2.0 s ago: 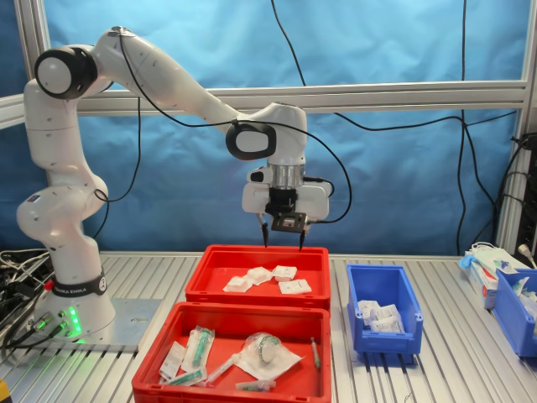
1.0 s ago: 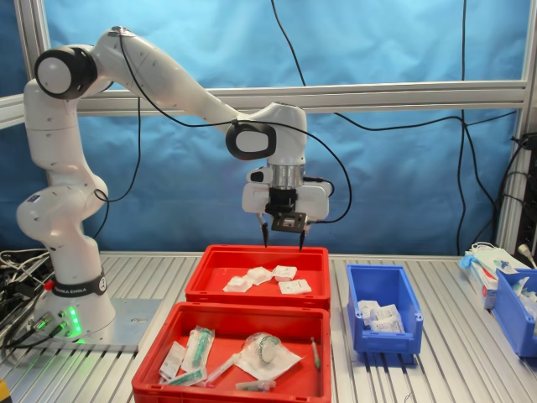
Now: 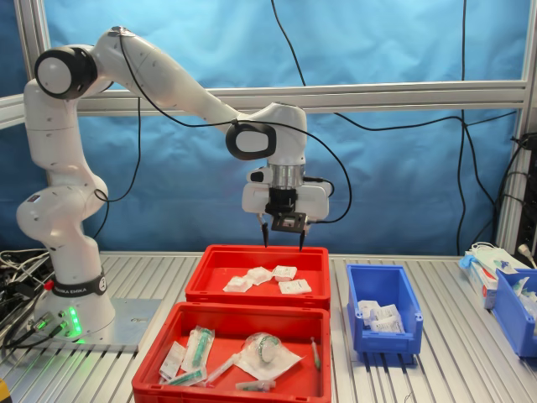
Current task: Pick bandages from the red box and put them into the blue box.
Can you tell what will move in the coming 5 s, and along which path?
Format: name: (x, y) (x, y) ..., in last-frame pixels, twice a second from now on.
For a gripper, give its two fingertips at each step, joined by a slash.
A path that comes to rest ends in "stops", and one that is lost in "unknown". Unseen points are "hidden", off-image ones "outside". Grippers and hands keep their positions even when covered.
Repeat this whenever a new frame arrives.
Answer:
gripper: (268, 242)/(301, 245) (268, 242)/(301, 245) (268, 242)/(301, 245) (268, 241)/(301, 244) (265, 238)/(297, 241) (264, 239)/(294, 239) (253, 257)/(281, 258) (237, 273)/(265, 275) (229, 278)/(257, 280) (225, 276)/(253, 277) (223, 274)/(250, 274)

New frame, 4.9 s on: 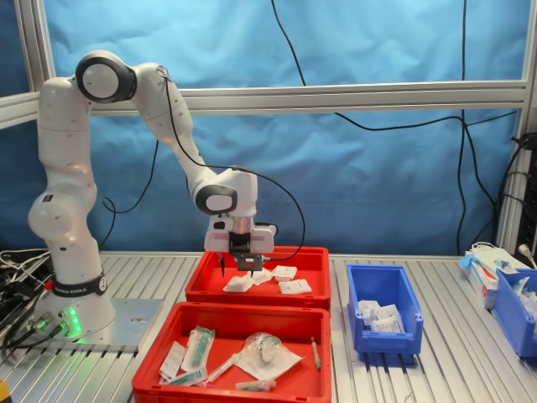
white bandage packet: (237, 285) (237, 285) (237, 285) (237, 285) (238, 285) (240, 284) (242, 284) (243, 283) (255, 259) (282, 229) (322, 216)
gripper: (224, 273)/(251, 274) (223, 278)/(249, 279) (221, 282)/(248, 283) (223, 284)/(250, 285) (226, 284)/(252, 284) (233, 283)/(249, 283) (239, 282)/(245, 282) (241, 281)/(245, 281) (249, 263)/(252, 263) (285, 222)/(289, 222) (321, 209)/(325, 208)

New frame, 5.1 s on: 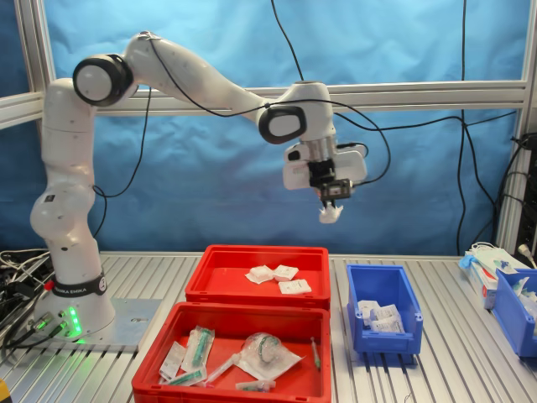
white bandage packet: (330, 215) (366, 234) (383, 245) (393, 251) (395, 252) (390, 291) (387, 314) stops
gripper: (329, 211)/(334, 210) (363, 229)/(368, 229) (382, 240)/(387, 239) (389, 245)/(393, 244) (391, 244)/(396, 244) (390, 246)/(399, 244) (383, 247)/(405, 243) (377, 247)/(410, 241) (374, 228)/(405, 222) (361, 201)/(392, 193) (327, 213)/(360, 207)

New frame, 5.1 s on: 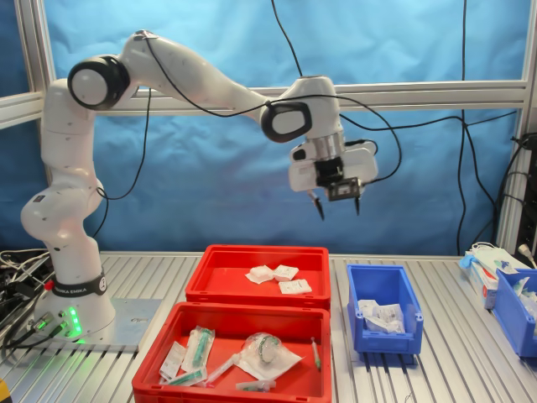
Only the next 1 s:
gripper: (322, 215)/(355, 210) (283, 228)/(316, 226) (261, 228)/(293, 227)

